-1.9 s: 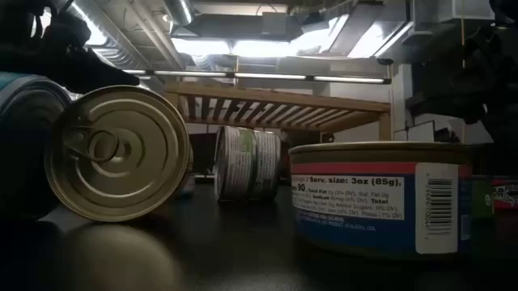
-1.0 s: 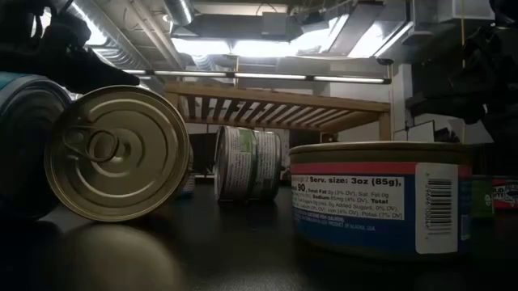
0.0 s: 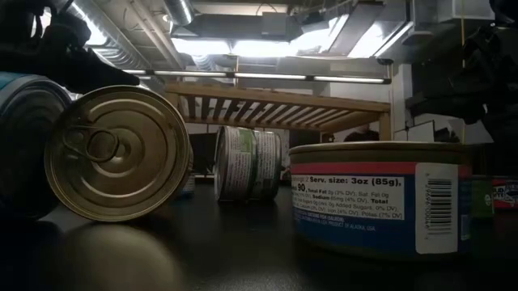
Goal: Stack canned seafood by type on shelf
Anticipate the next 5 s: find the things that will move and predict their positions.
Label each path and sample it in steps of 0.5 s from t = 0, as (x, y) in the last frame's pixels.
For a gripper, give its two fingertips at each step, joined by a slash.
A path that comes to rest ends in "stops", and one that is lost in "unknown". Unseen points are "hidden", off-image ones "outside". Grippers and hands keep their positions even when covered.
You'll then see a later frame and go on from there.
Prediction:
left gripper: (138, 82)/(139, 80) (138, 82)/(139, 80) (139, 64)/(141, 60) outside outside outside outside outside (2, 19)/(74, 23) (1, 43)/(66, 43) (2, 65)/(64, 65)
right gripper: (406, 105)/(406, 102) (406, 105)/(406, 102) (409, 107)/(409, 103) (414, 107)/(414, 104) (419, 108)/(419, 105) (419, 108)/(419, 105) (417, 108)/(417, 105) (406, 105)/(406, 102) stops

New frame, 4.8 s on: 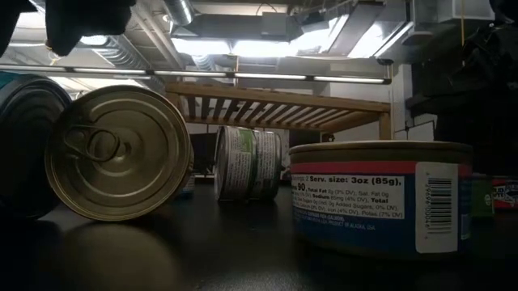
teal-label seafood can: (16, 147) (16, 147) (20, 130) (24, 109) (93, 70) (191, 29) (224, 43) (214, 76) (206, 90) (205, 95) (205, 98)
salmon can with gold pull-tab lid: (119, 153) (119, 153) (122, 153) (126, 153) (114, 152) (92, 152) (70, 151) (57, 150) stops
left gripper: (0, 57)/(61, 56) (4, 78)/(67, 79) (5, 92)/(68, 90) (4, 104)/(69, 98) (73, 73)/(124, 64) (175, 27)/(205, 16) (213, 46)/(232, 30) (217, 70)/(212, 72) (209, 87)/(202, 87) (208, 93)/(201, 92) (212, 90)/(207, 86)

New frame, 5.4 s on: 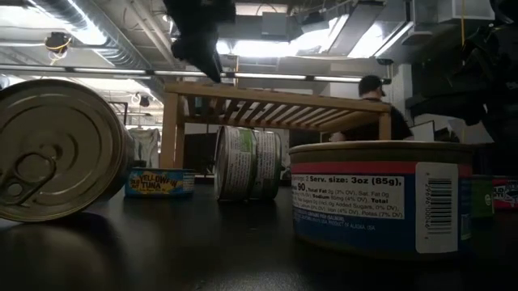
salmon can with gold pull-tab lid: (57, 150) (57, 150) (57, 150) (57, 150) (57, 150) (57, 150) (57, 150) (33, 151) (14, 152) (6, 154) (2, 155)
left gripper: (219, 82)/(215, 77) (231, 49)/(221, 50) outside outside (99, 81)/(108, 78) (96, 93)/(107, 90) (92, 113)/(106, 109) (89, 124)/(101, 120) (37, 106)/(74, 118) (2, 93)/(53, 114) (0, 91)/(48, 111)

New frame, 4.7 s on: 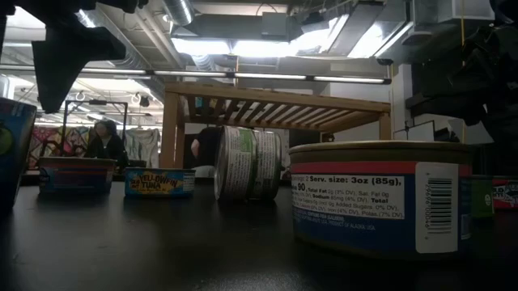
salmon can with gold pull-tab lid: (2, 155) (2, 155) (2, 155) (8, 154) (15, 152) (23, 150) (137, 98) (246, 61) (269, 72) (264, 77) (259, 81)
left gripper: (0, 93)/(50, 114) (0, 89)/(47, 109) (0, 86)/(43, 104) (0, 94)/(46, 111) (0, 106)/(50, 120) (0, 117)/(55, 129) (123, 78)/(153, 97) (240, 45)/(235, 68) (266, 59)/(249, 74) (260, 62)/(246, 81) (257, 67)/(239, 86)

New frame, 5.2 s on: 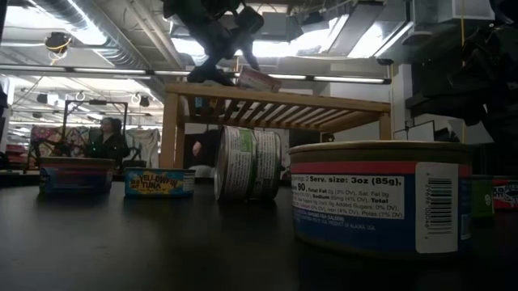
green and white can: (235, 164) (235, 164) (235, 164) (235, 164) (235, 164) (235, 164) (235, 164) (228, 164) (222, 163) (222, 163) (216, 147)
left gripper: (257, 70)/(236, 87) (249, 72)/(229, 88) (214, 44)/(198, 63) (187, 27)/(168, 51) (200, 47)/(167, 70) (251, 100)/(206, 118) (264, 114)/(219, 131) (254, 131)/(211, 144) (247, 145)/(205, 156) (245, 149)/(208, 156) (230, 140)/(207, 139)
right gripper: (406, 105)/(406, 102) (406, 105)/(406, 102) (406, 105)/(406, 102) (406, 104)/(406, 101) (408, 102)/(408, 99) (413, 95)/(413, 92) (417, 99)/(417, 95) (411, 102)/(411, 99) (406, 105)/(406, 102) stops

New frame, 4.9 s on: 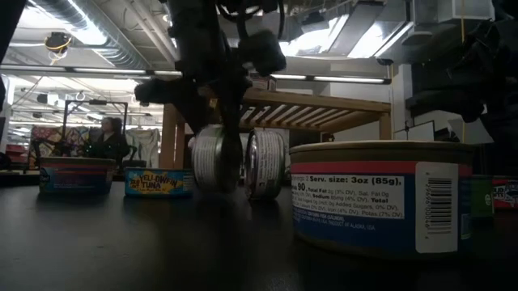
green and white can: (216, 159) (217, 97) (218, 35) (215, 47) (213, 62) (213, 70) (212, 79) (209, 84) stops
left gripper: (232, 154)/(206, 151) (222, 86)/(211, 90) (212, 19)/(216, 28) (207, 38)/(212, 45) (204, 60)/(210, 60) (201, 73)/(209, 65) (200, 80)/(208, 68) (205, 49)/(222, 38) (227, 28)/(254, 10) (239, 58)/(274, 37) (248, 100)/(290, 84)

